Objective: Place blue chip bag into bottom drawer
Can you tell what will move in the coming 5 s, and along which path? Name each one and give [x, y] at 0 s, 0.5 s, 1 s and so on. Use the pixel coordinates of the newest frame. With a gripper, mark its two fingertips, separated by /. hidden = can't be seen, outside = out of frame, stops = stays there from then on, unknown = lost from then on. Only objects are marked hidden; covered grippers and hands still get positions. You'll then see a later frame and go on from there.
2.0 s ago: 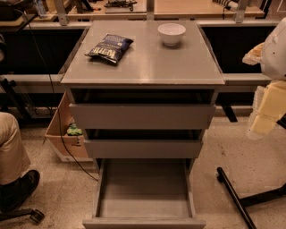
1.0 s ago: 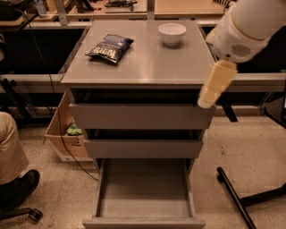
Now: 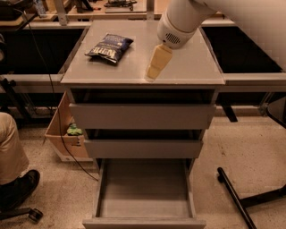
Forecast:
blue chip bag: [109, 48] [109, 48] [109, 48] [109, 48] [109, 48] [109, 48] [109, 47] [110, 46] [112, 45] [121, 46] [135, 45]
robot gripper: [149, 79]/[163, 28] [149, 79]/[163, 28] [126, 71]/[142, 28] [103, 64]/[119, 30] [96, 64]/[113, 34] [93, 63]/[109, 37] [99, 60]/[111, 39] [104, 52]/[110, 43] [109, 44]/[112, 41] [119, 39]/[122, 36] [135, 35]/[138, 32]

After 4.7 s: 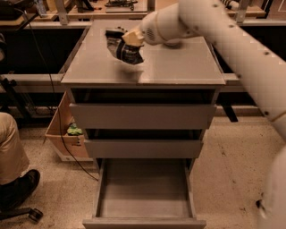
blue chip bag: [124, 46] [141, 44] [141, 47] [137, 61] [144, 92] [148, 105] [151, 118] [154, 133] [156, 152] [158, 171] [154, 181]
robot gripper: [123, 38]/[126, 34] [141, 34]/[144, 31] [141, 37]/[144, 34] [137, 52]/[140, 48] [143, 84]/[146, 78] [147, 98]/[149, 93] [150, 113]/[152, 107] [153, 129]/[156, 123] [157, 150]/[158, 144] [160, 170]/[161, 164] [156, 181]/[157, 174]

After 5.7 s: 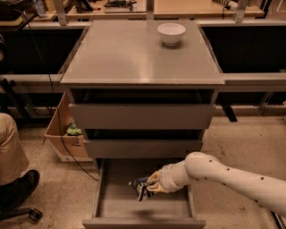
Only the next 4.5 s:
blue chip bag: [143, 188] [140, 191] [137, 193] [136, 194] [138, 189] [140, 185] stops
robot gripper: [147, 188]/[148, 182] [144, 191]/[145, 185] [142, 194]/[142, 188] [140, 194]/[141, 189] [142, 191]/[142, 185] [143, 187]/[143, 181] [144, 188]/[144, 180] [144, 192]/[143, 179] [144, 195]/[143, 179] [155, 206]/[155, 173]

